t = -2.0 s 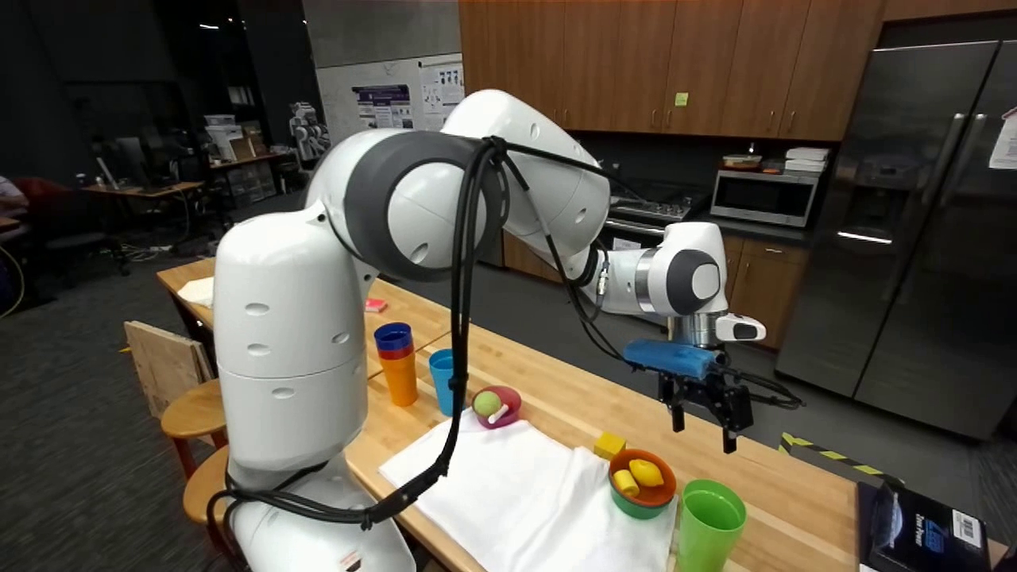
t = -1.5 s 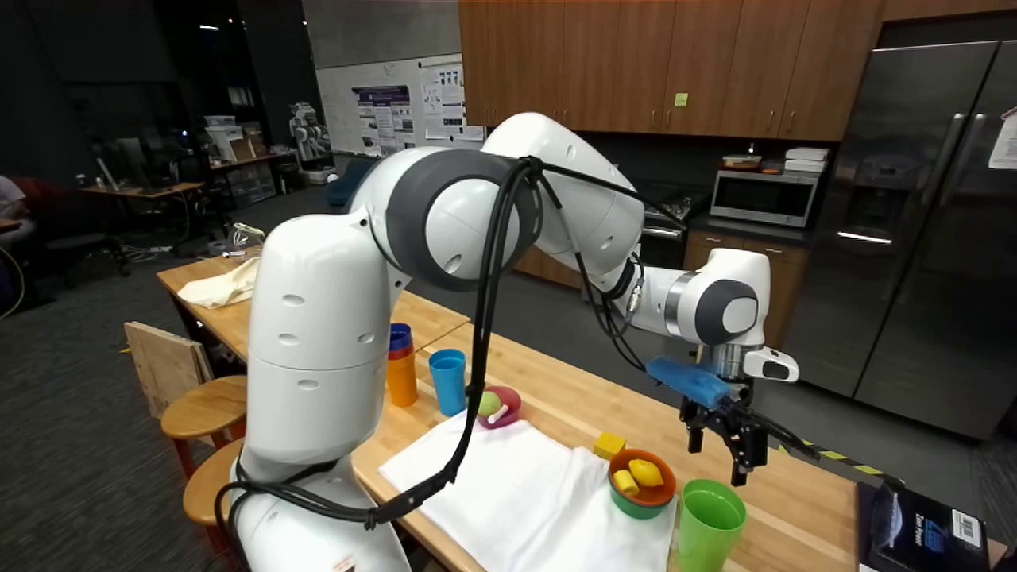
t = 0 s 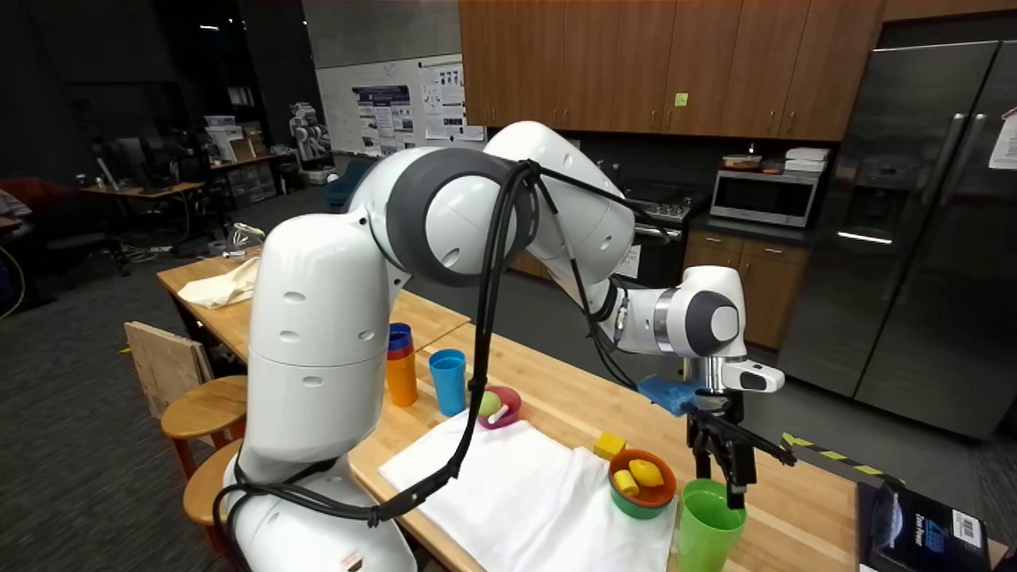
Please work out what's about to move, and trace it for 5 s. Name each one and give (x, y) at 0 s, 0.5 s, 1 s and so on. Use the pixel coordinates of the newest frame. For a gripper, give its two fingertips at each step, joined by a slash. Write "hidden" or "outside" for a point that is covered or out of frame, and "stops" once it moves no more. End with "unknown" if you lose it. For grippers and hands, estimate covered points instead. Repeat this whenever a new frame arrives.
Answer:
green plastic cup: (709, 531) (711, 532) (715, 529) (729, 495) (708, 430) (657, 411) (616, 404) (604, 424) (596, 431) (588, 437) (580, 437)
yellow block: (609, 447) (609, 447) (609, 447) (609, 447) (609, 447) (609, 447) (608, 450) (605, 461) (605, 467) (605, 474) (605, 476)
nested orange and green bowls with yellow toy food: (642, 483) (642, 483) (642, 483) (642, 483) (642, 483) (642, 483) (642, 487) (644, 499) (644, 508) (645, 517) (645, 521)
gripper: (736, 507)/(706, 481) (729, 517)/(702, 493) (720, 505)/(711, 495) (721, 465)/(718, 463) (698, 402)/(695, 400) (646, 369)/(643, 367) (600, 393)/(597, 392) (587, 412)/(584, 411) (579, 426)/(576, 425) (576, 429)/(573, 429) (554, 423)/(550, 422)

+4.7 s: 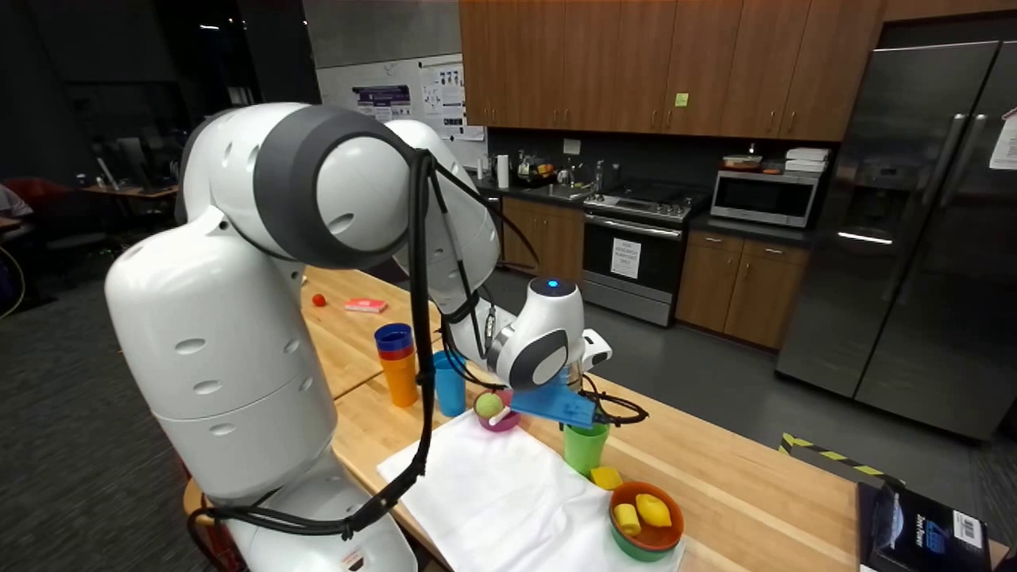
green plastic cup: (585, 440) (575, 435) (570, 429) (588, 423) (601, 426) stops
gripper: (567, 428)/(564, 427) (549, 420)/(546, 420) (553, 418)/(550, 417) (571, 410)/(567, 410) (580, 416)/(577, 416) (586, 416)/(582, 416) (591, 416)/(577, 416) (593, 416)/(575, 415) (597, 378)/(562, 373) (597, 367)/(559, 360) (597, 367)/(559, 360)

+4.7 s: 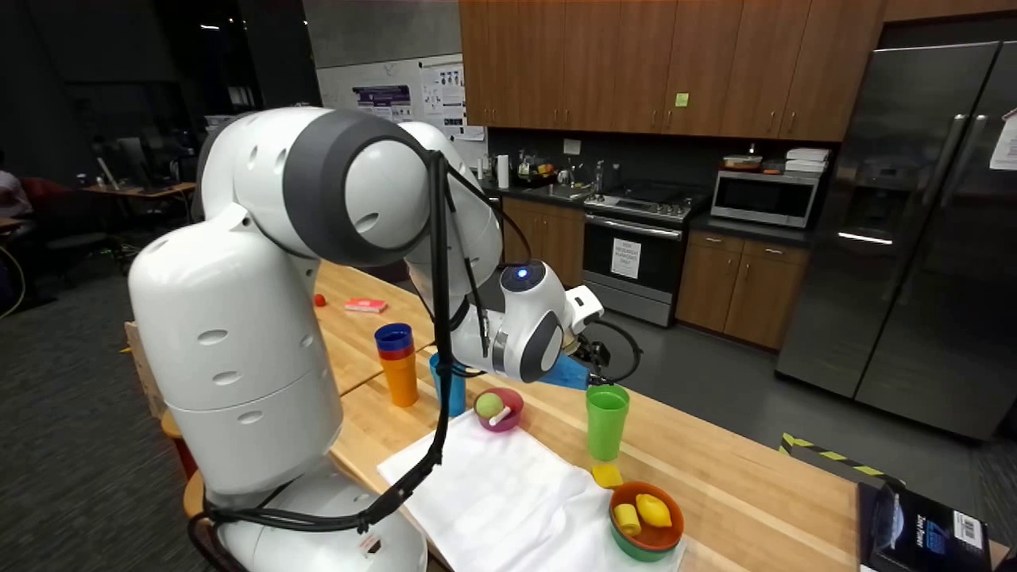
gripper: (597, 367)/(559, 360) (597, 367)/(559, 360) (597, 367)/(559, 360) (597, 367)/(559, 360) (597, 367)/(559, 360) (597, 367)/(559, 360) (597, 367)/(559, 360) (597, 367)/(559, 360) (593, 364)/(554, 358) (607, 360)/(568, 349) (622, 358)/(583, 348)

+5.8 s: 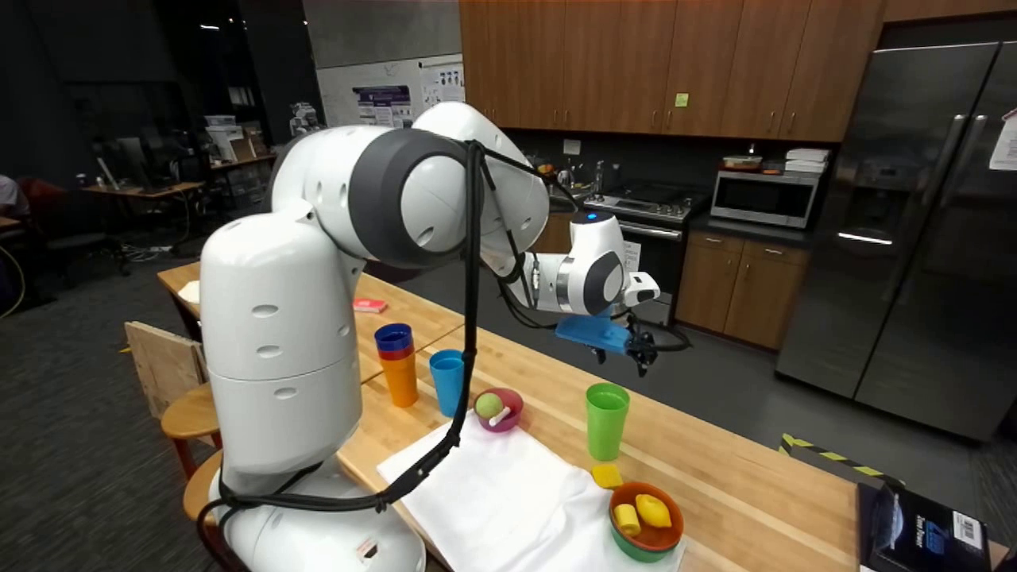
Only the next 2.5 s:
gripper: (642, 373)/(604, 362) (639, 391)/(606, 373) (640, 394)/(610, 373) (649, 397)/(610, 380) (612, 419)/(567, 408) (569, 430)/(524, 426)

